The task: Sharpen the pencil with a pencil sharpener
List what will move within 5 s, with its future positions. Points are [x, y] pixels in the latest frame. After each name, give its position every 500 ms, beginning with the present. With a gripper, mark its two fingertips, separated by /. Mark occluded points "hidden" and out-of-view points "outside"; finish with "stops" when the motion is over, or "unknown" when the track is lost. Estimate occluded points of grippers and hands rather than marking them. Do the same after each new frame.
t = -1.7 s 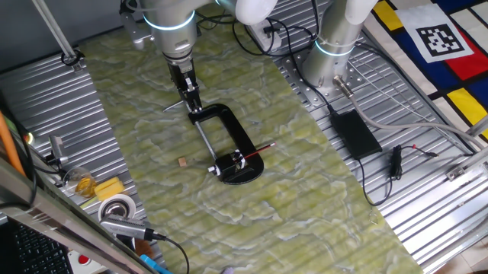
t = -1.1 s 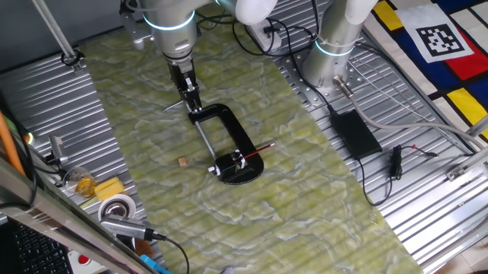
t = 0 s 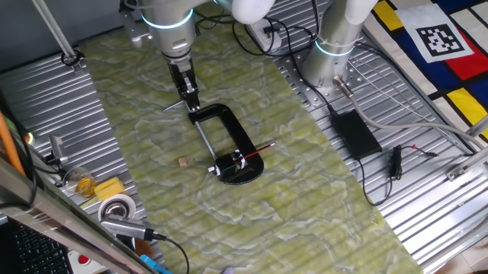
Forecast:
gripper: [194, 111]/[182, 86] [190, 106]/[186, 96] [188, 100]/[188, 100] [188, 100]/[188, 100] [189, 99]/[189, 99] [189, 99]/[189, 99] [188, 100]/[188, 100] [188, 101]/[188, 101] [182, 123]/[182, 123] [189, 149]/[189, 149] [198, 165]/[198, 165]

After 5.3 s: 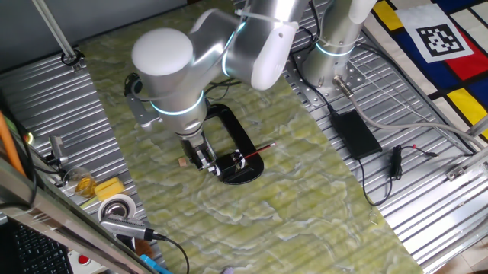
gripper: [201, 165]/[201, 165] [204, 168]/[201, 163] [204, 168]/[201, 163] [204, 169]/[200, 164] [205, 168]/[201, 163] [209, 168]/[206, 163] [209, 172]/[206, 167] [210, 173]/[206, 168] [212, 173]/[209, 168] [211, 173]/[209, 170] [211, 175]/[210, 173]

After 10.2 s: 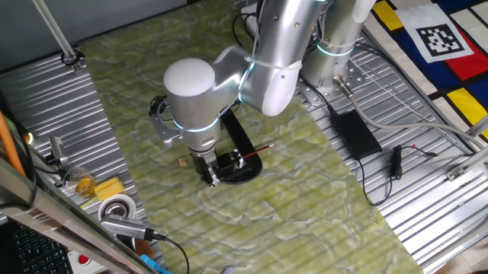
gripper: [209, 185]/[208, 183] [207, 182]/[206, 180] [205, 180]/[204, 178] [204, 179]/[203, 177] [204, 176]/[203, 174] [203, 173]/[202, 171] [202, 168]/[201, 167] [202, 164]/[200, 163] [202, 164]/[201, 162] [204, 170]/[203, 168] [205, 172]/[204, 169]

